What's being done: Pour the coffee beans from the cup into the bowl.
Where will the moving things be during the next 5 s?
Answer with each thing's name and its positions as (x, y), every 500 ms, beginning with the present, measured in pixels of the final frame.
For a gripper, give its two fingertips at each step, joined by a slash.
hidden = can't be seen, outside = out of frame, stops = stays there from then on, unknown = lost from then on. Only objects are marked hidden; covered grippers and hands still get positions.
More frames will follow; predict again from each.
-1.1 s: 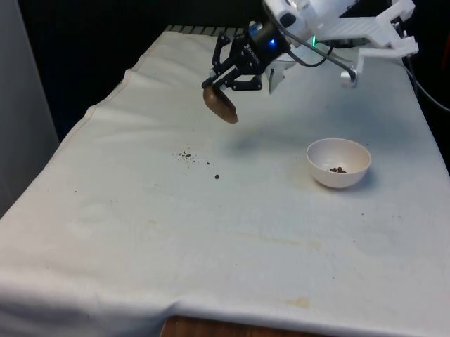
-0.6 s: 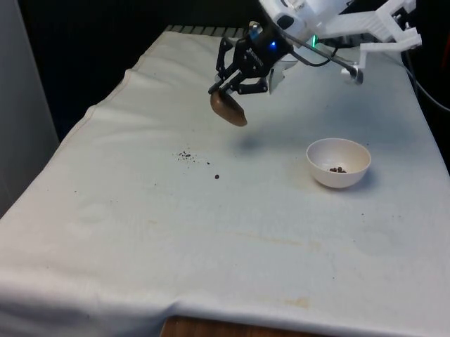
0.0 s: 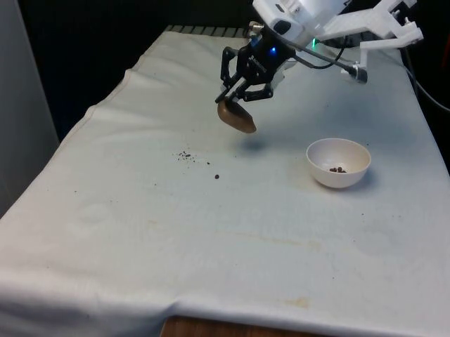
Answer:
brown wooden cup: (236, 116) (238, 121) (240, 125) (243, 128) (245, 131) (247, 132) (248, 134) (249, 135) (244, 140) stops
robot gripper: (217, 102)/(226, 105) (218, 107)/(228, 111) (219, 113)/(229, 116) (220, 117)/(230, 120) (222, 121)/(231, 124) (224, 124)/(232, 126) (225, 126)/(234, 129) (227, 129)/(235, 131) (220, 127)/(238, 133) (212, 123)/(245, 133) (208, 110)/(248, 123)

